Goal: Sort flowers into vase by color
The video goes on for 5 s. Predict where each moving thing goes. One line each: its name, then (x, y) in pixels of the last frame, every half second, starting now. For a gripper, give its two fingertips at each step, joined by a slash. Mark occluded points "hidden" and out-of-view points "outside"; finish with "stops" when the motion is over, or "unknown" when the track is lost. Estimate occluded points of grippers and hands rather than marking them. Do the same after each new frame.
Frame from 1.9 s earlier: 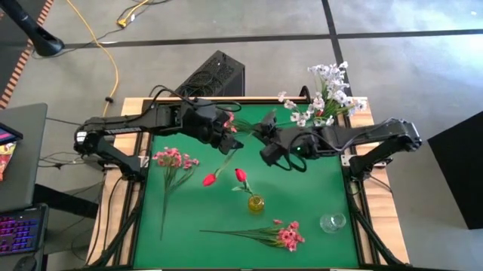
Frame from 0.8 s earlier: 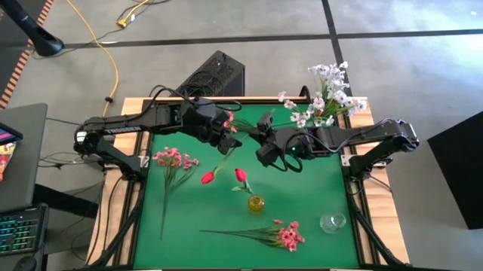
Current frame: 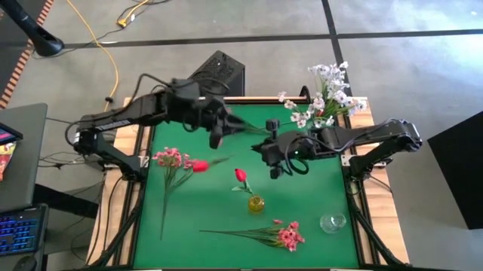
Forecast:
red tulip with long leaves: (214, 161) (244, 131) (272, 138) (256, 143) (259, 126) (260, 122) (251, 129) (250, 133) (257, 154) (264, 174) (263, 189)
robot's left gripper: (244, 123)/(245, 129) (222, 99)/(222, 108) (245, 147)/(242, 158) (261, 166)/(260, 176) (262, 160)/(261, 169) (261, 157)/(262, 165) (262, 159)/(262, 159) (262, 161)/(262, 161) (256, 186)/(256, 186) (268, 198)/(268, 198) (260, 195)/(260, 195)
robot's right gripper: (252, 147)/(252, 146) (267, 144)/(267, 143) (271, 170)/(271, 170) (262, 177)/(262, 176) (260, 166)/(260, 165) (259, 163)/(259, 162) (255, 166)/(255, 165) (256, 172)/(256, 165) (278, 174)/(275, 158) (289, 170)/(286, 155) (285, 173)/(283, 158)

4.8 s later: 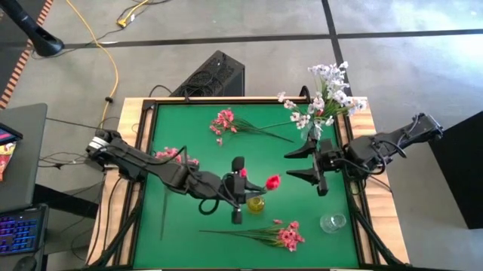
red tulip with long leaves: (268, 187) (255, 193) (242, 199) (240, 197) (242, 190) (248, 192) (248, 186) (248, 183) (249, 182) (248, 186) (244, 192)
robot's left gripper: (266, 193)/(266, 193) (243, 208)/(243, 208) (240, 219)/(240, 219) (240, 208)/(240, 208) (245, 201)/(245, 201) (253, 203)/(253, 203) (255, 197)/(255, 197) (256, 192)/(256, 192) (256, 193)/(256, 193) (256, 194)/(256, 195) (254, 191)/(252, 200)
robot's right gripper: (287, 172)/(284, 157) (284, 169)/(282, 154) (282, 165)/(281, 150) (282, 165)/(281, 150) (282, 165)/(281, 150) (282, 164)/(281, 149) stops

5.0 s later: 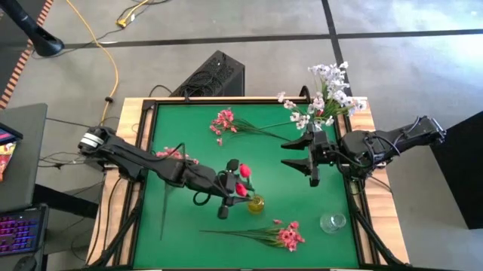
red tulip with long leaves: (244, 192) (240, 189) (232, 183) (232, 133) (245, 104) (263, 108) stops
robot's left gripper: (254, 191)/(252, 200) (247, 185)/(245, 195) (227, 174)/(225, 184) (222, 123)/(224, 131) (220, 92)/(222, 98) (230, 99)/(231, 105) (247, 103)/(251, 106) (255, 112)/(259, 115) (255, 115)/(260, 118) (255, 116)/(259, 120) (249, 107)/(253, 111)
robot's right gripper: (281, 161)/(281, 147) (281, 161)/(281, 147) (281, 161)/(281, 147) (283, 169)/(282, 154) (283, 170)/(283, 155) (281, 157)/(283, 143) (279, 147)/(283, 135) (280, 151)/(283, 139) (281, 155)/(284, 143) (281, 157)/(283, 145) (277, 146)/(281, 136)

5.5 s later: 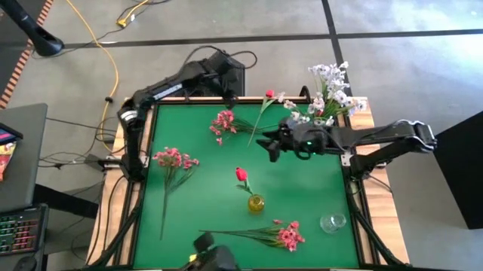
red tulip with long leaves: (263, 109) (263, 109) (263, 109) (263, 109) (263, 109) (260, 104) (255, 90) (250, 72) (242, 83) (236, 99) (232, 104)
robot's left gripper: (229, 93)/(233, 98) (206, 86)/(211, 91) (196, 95)/(201, 100) (197, 95)/(202, 100) (197, 96)/(203, 101) (198, 96)/(203, 101) (206, 96)/(211, 100) (224, 91)/(227, 95) (240, 106)/(240, 110) (245, 127)/(245, 134) (244, 128)/(245, 135)
robot's right gripper: (257, 140)/(263, 134) (239, 127)/(247, 126) (248, 122)/(257, 124) (254, 118)/(264, 120) (251, 122)/(260, 124) (256, 124)/(258, 124) (251, 110)/(252, 110) (251, 95)/(251, 95) (248, 111)/(248, 110) (253, 136)/(253, 136) (244, 137)/(244, 136)

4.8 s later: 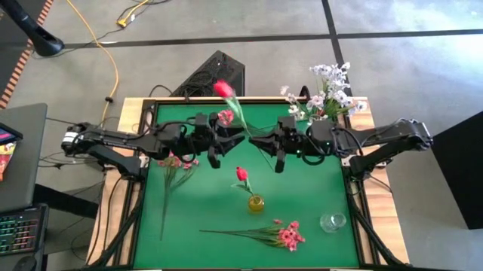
red tulip with long leaves: (235, 106) (229, 100) (230, 99) (232, 98) (219, 97) (212, 139) (226, 179) (241, 185) (255, 190) (262, 192) (263, 190)
robot's left gripper: (244, 130)/(245, 137) (244, 126)/(245, 134) (244, 124)/(245, 129) (244, 127)/(244, 127) (237, 122)/(237, 122) (224, 170)/(224, 170) (254, 199)/(254, 199) (256, 198)/(256, 198) stops
robot's right gripper: (249, 139)/(249, 138) (242, 135)/(242, 134) (242, 133)/(243, 132) (242, 134)/(242, 133) (244, 142)/(244, 131) (266, 154)/(266, 141) (268, 160)/(268, 148) (271, 171)/(270, 157) stops

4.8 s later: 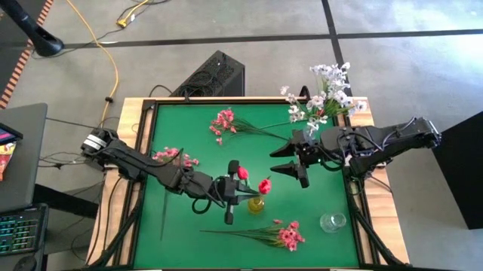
red tulip with long leaves: (263, 190) (263, 190) (258, 191) (252, 192) (247, 195) (243, 197) stops
red tulip: (244, 180) (247, 181) (246, 180) (243, 179) (238, 177) (235, 177) (240, 188) stops
robot's left gripper: (260, 195)/(260, 195) (259, 197)/(259, 197) (255, 198)/(255, 198) (254, 196)/(253, 201) (239, 192)/(236, 201) (226, 199)/(221, 206) (217, 195)/(213, 202) (216, 158)/(212, 165) (235, 98)/(235, 104) (266, 109)/(266, 114) (270, 116)/(272, 121)
robot's right gripper: (271, 170)/(270, 157) (271, 170)/(270, 157) (271, 170)/(270, 157) (271, 170)/(270, 157) (271, 170)/(270, 156) (271, 170)/(270, 156) (271, 170)/(270, 156) (271, 170)/(270, 157) (276, 175)/(279, 164) (287, 185)/(292, 175) (290, 188)/(295, 178)

